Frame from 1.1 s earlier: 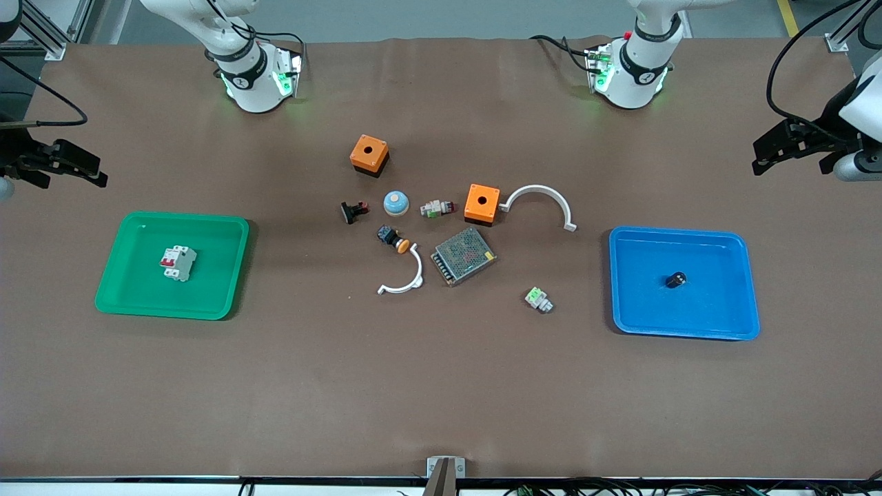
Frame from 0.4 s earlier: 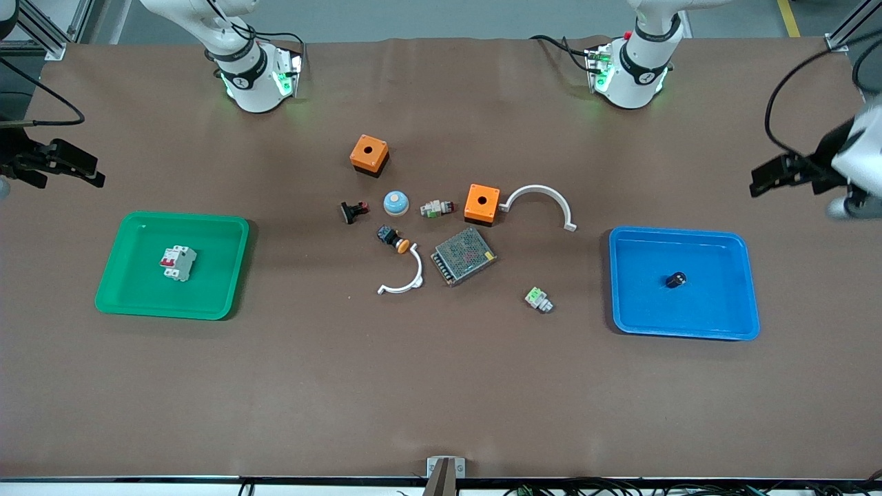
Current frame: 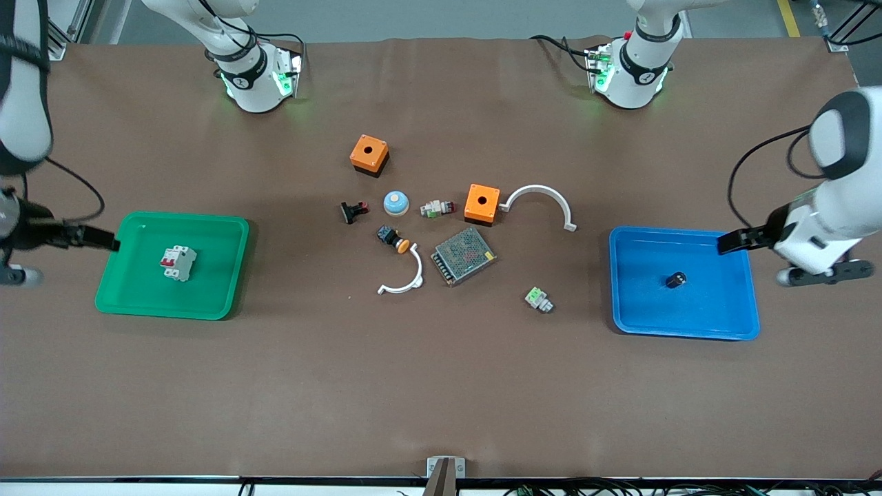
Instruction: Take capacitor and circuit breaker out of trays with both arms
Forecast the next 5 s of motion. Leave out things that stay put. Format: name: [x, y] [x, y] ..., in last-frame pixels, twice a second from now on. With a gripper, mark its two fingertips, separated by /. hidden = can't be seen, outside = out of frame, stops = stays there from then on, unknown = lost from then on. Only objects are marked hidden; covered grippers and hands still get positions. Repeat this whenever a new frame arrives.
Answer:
white circuit breaker: [178, 262] [178, 262] [178, 262] [178, 262] [200, 267] [287, 273] [344, 272] [356, 273] stops
small black capacitor: [675, 280] [675, 280] [675, 280] [675, 280] [673, 282] [652, 287] [588, 275] [545, 261] [533, 252] stops
robot's left gripper: [722, 250]/[768, 244] [679, 270]/[716, 262] [660, 282]/[690, 276] [662, 281]/[682, 277] [667, 283]/[679, 280] [645, 294]/[658, 290] [576, 279]/[588, 274] [533, 257]/[545, 252] [528, 253]/[543, 245] [543, 283]/[579, 267] [647, 296]/[695, 284]
robot's right gripper: [71, 242]/[116, 245] [115, 271]/[153, 276] [152, 263]/[185, 269] [171, 262]/[191, 265] [183, 268]/[198, 270] [291, 268]/[307, 268] [349, 269]/[364, 270] [351, 270]/[366, 272] [345, 270]/[371, 275] [277, 284]/[317, 288] [132, 273]/[175, 274]

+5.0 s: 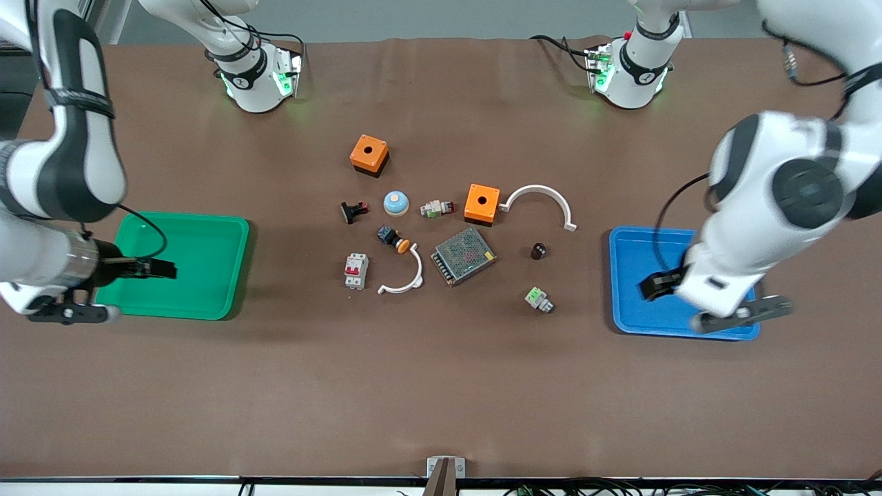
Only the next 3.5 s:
robot's left gripper: [649, 296]/[697, 284] [750, 236]/[813, 230] [779, 175]/[842, 174] [756, 168]/[818, 168] stops
robot's right gripper: [131, 273]/[174, 274] [82, 271]/[130, 273] [79, 254]/[127, 257] [69, 221]/[117, 223] [60, 191]/[109, 193] stops

